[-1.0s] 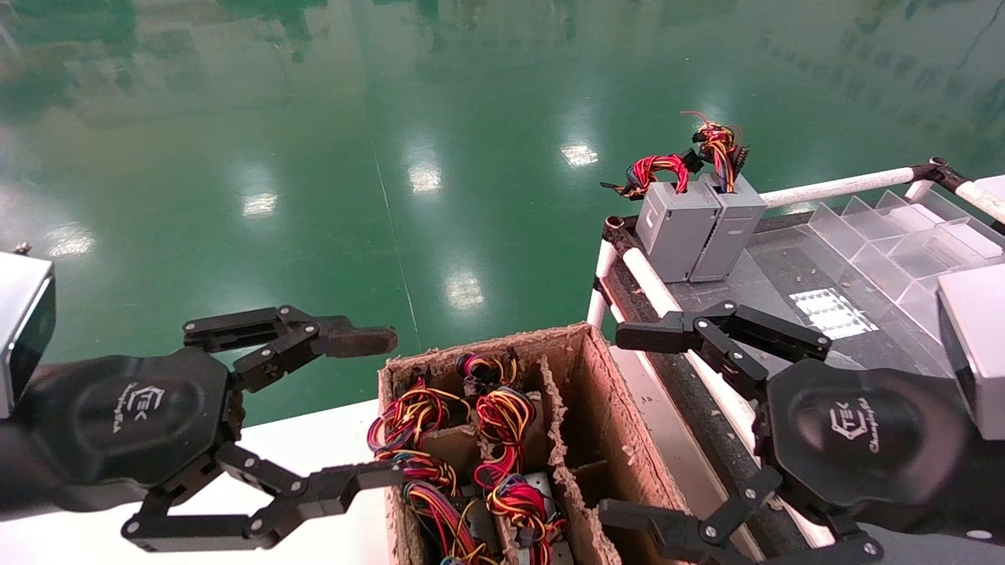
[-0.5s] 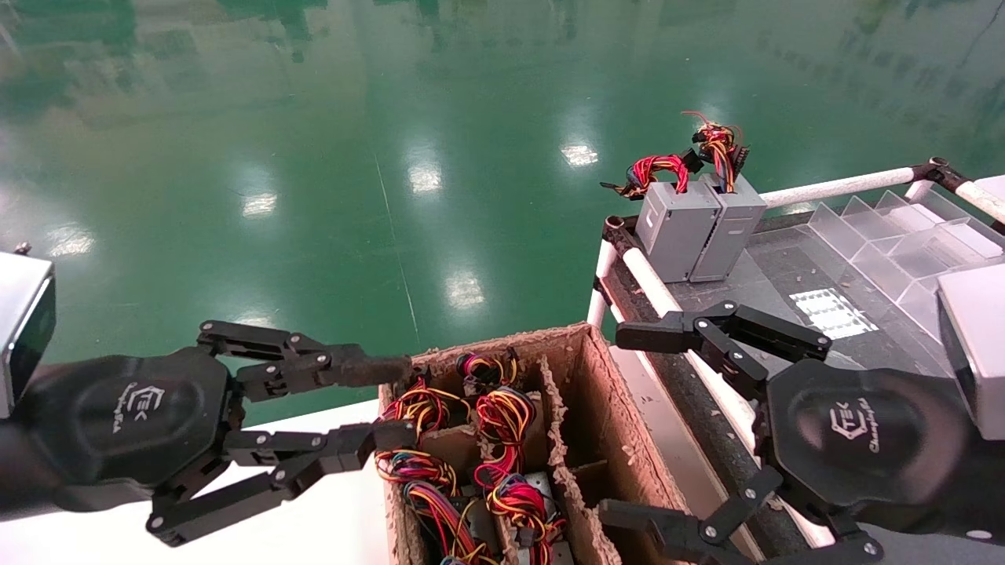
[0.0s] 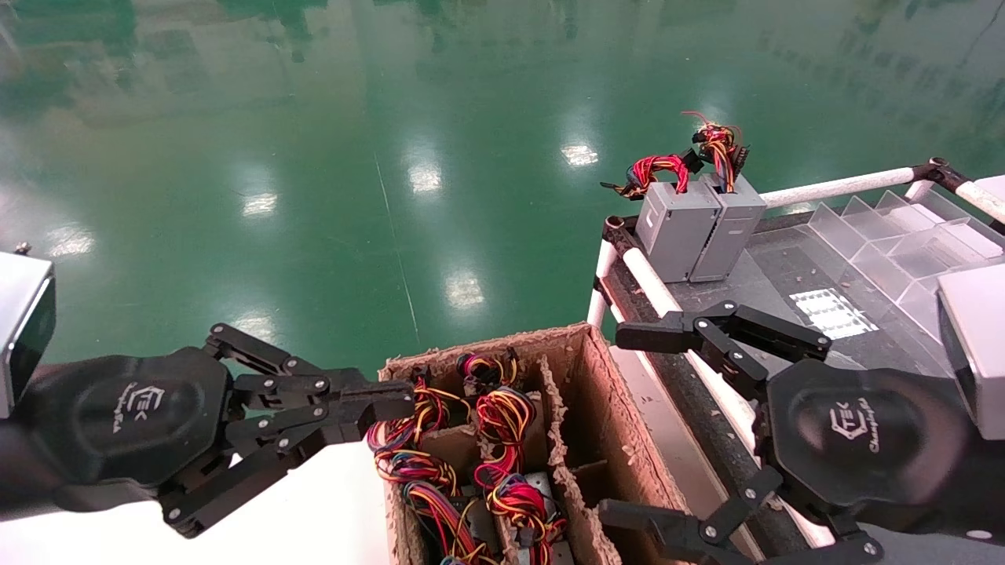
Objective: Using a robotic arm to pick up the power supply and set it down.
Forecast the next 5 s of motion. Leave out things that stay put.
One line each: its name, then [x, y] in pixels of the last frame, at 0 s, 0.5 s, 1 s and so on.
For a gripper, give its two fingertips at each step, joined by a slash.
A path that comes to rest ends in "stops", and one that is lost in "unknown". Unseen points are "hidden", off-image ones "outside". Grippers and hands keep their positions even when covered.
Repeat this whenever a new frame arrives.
grey power supply with coloured wires: hidden hidden hidden hidden hidden hidden hidden [572, 549] [620, 487] [726, 332] [883, 326]
robot's left gripper: [414, 414]/[414, 387] [415, 406]/[415, 394] [413, 425]/[412, 377] [400, 463]/[400, 348] [383, 492]/[386, 330] stops
robot's right gripper: [606, 508]/[615, 368] [609, 544]/[617, 417] outside/[599, 545] outside outside outside outside outside [624, 424]/[625, 414] [776, 249]/[780, 241] [957, 225]/[962, 218]

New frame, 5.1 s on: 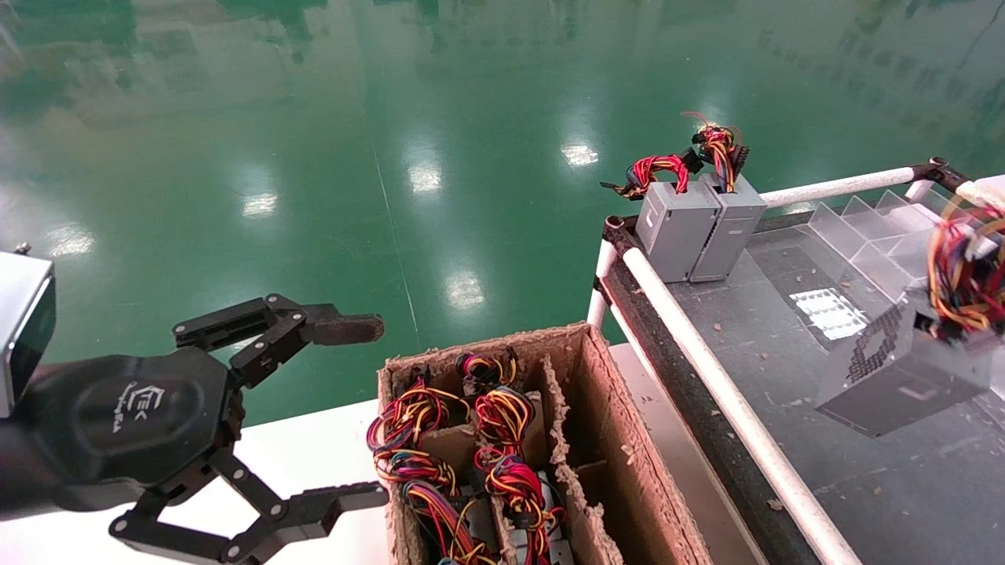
grey power supply with coloured wires: [917, 333] [896, 413] [838, 402] [775, 347] [740, 308] [722, 287] [703, 264] [693, 252] [698, 258] [694, 257] [685, 251]
robot's right gripper: [980, 239]/[985, 232] [964, 323]/[968, 317] [868, 331]/[871, 325] [789, 280]/[792, 274] [733, 232]/[736, 227] [702, 197]/[705, 192] [691, 182]/[694, 177] [688, 188]/[690, 183] [692, 198]/[697, 190] [705, 210]/[721, 183] [732, 142]/[771, 93]

